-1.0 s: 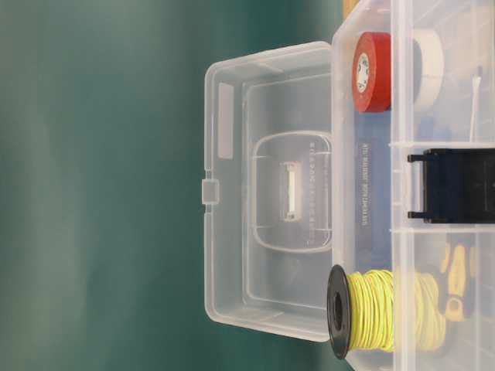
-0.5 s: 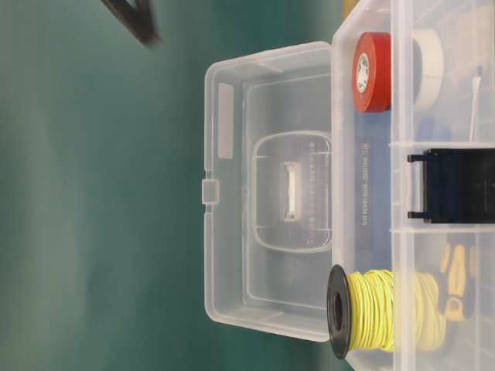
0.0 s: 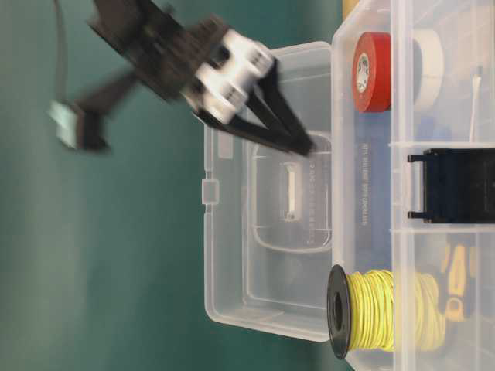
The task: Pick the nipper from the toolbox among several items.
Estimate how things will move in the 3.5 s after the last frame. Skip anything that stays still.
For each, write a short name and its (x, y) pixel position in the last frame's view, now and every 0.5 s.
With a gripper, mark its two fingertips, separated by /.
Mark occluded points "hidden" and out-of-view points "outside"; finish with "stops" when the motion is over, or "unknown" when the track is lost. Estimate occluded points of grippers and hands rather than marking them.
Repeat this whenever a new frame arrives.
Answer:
blue-handled nipper: (445, 184) (445, 184) (432, 185) (402, 185) (373, 185) hidden hidden hidden
black robot gripper: (315, 147)/(306, 154) (433, 184)/(417, 181) (436, 184)/(424, 181) (404, 182)/(393, 179) (366, 178)/(357, 176) (388, 160)/(366, 164) (446, 133)/(405, 147) (490, 113)/(435, 134)

